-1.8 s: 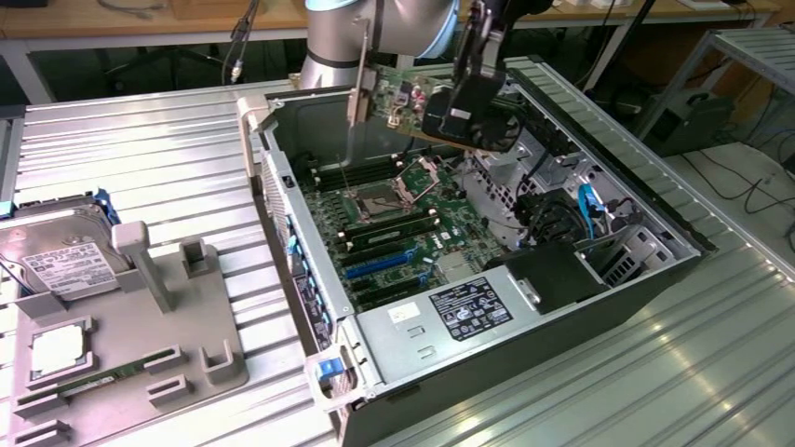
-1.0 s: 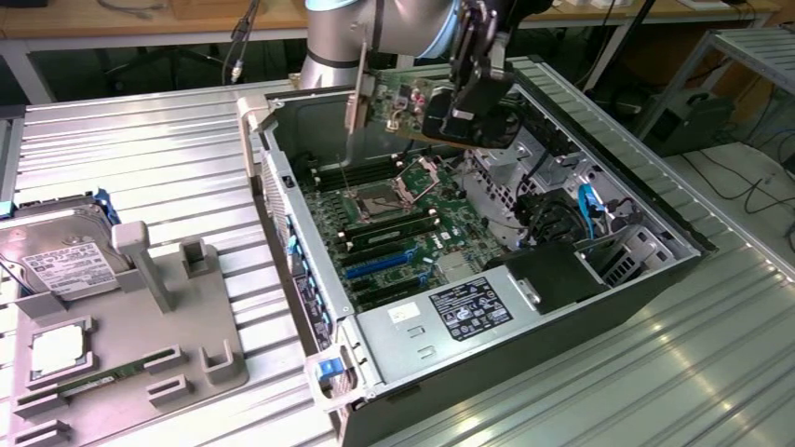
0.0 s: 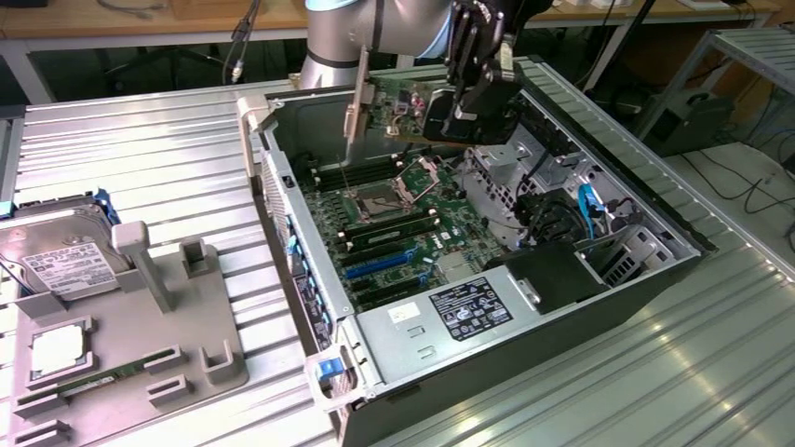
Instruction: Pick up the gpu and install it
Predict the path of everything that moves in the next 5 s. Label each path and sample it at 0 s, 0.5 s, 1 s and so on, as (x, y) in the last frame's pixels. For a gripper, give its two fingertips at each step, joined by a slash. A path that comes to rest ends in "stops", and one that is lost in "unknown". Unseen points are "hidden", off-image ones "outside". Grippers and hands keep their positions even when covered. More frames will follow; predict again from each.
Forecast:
graphics card with black fan: (431, 109) (431, 112) (431, 114) (432, 116) (434, 119) (436, 121) (434, 122) (431, 123) (429, 124) (428, 127) (428, 131)

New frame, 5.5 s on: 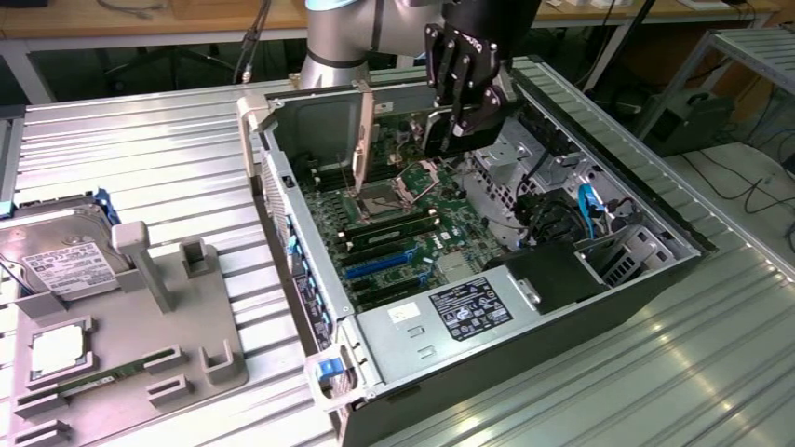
graphics card with black fan: (427, 133) (427, 136) (427, 138) (426, 139) (426, 141) (425, 142) (424, 144) (423, 148) (422, 152) (421, 155) (420, 158)
gripper: (441, 137)/(449, 148) (441, 139)/(449, 150) (440, 141)/(448, 152) (440, 143)/(448, 154) (439, 144)/(447, 156) (439, 146)/(447, 157) (438, 148)/(446, 159) (437, 150)/(445, 162) (436, 153)/(444, 165) stops

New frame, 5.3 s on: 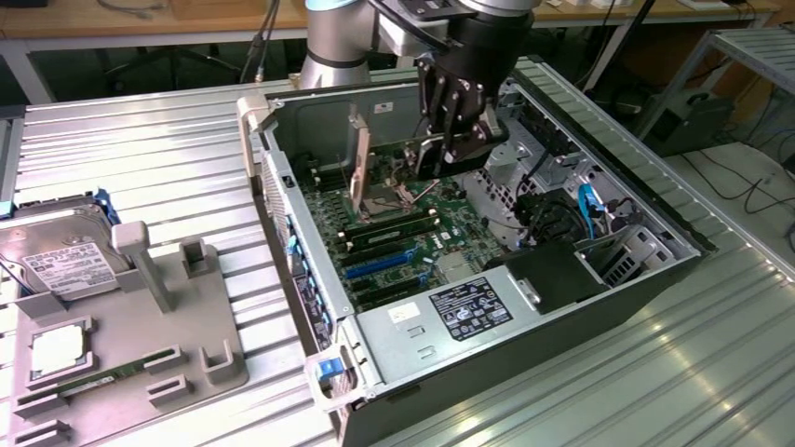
graphics card with black fan: (420, 160) (419, 162) (418, 165) (417, 167) (417, 169) (416, 171) (416, 173) (415, 175) (413, 178) (411, 181) (410, 185)
gripper: (434, 160)/(442, 171) (433, 162)/(441, 173) (433, 164)/(440, 175) (432, 165)/(439, 177) (431, 167)/(438, 178) (430, 169)/(438, 180) (430, 170)/(437, 181) (429, 172)/(436, 183) (428, 175)/(435, 186) (427, 179)/(434, 190) (426, 182)/(433, 194)

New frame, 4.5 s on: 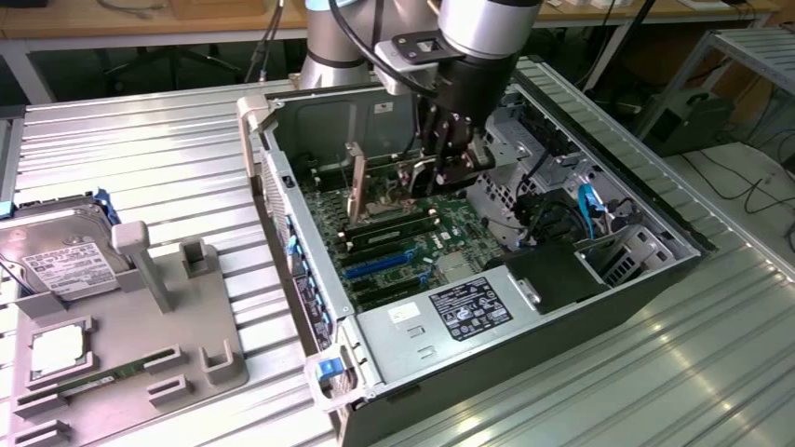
graphics card with black fan: (411, 181) (410, 185) (409, 191) (407, 199) (405, 204) (404, 209) (402, 214) (397, 218) (392, 222) (384, 225) (383, 228)
gripper: (427, 179)/(434, 190) (426, 182)/(433, 194) (425, 188)/(432, 200) (424, 197)/(431, 208) (424, 203)/(430, 215) (421, 207)/(427, 219) (417, 211)/(424, 223) (408, 215)/(415, 226) (404, 218)/(411, 230) (398, 222)/(404, 233) (396, 226)/(402, 237)

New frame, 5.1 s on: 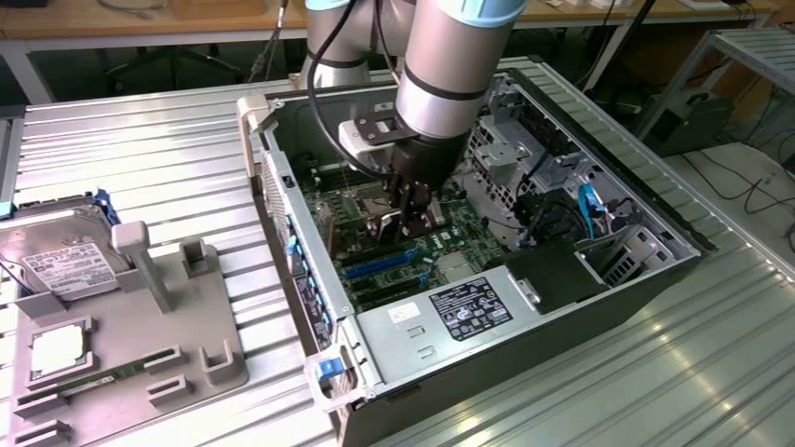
graphics card with black fan: (383, 228) (381, 230) (380, 232) (379, 234) (378, 236) (378, 237) (377, 239) (375, 241) (374, 243) stops
gripper: (395, 227)/(401, 238) (394, 229)/(400, 240) (395, 230)/(402, 241) (395, 233)/(400, 244) (395, 235)/(401, 246) (393, 236)/(399, 248) (392, 238)/(398, 249) (391, 239)/(397, 251) (389, 240)/(395, 252) stops

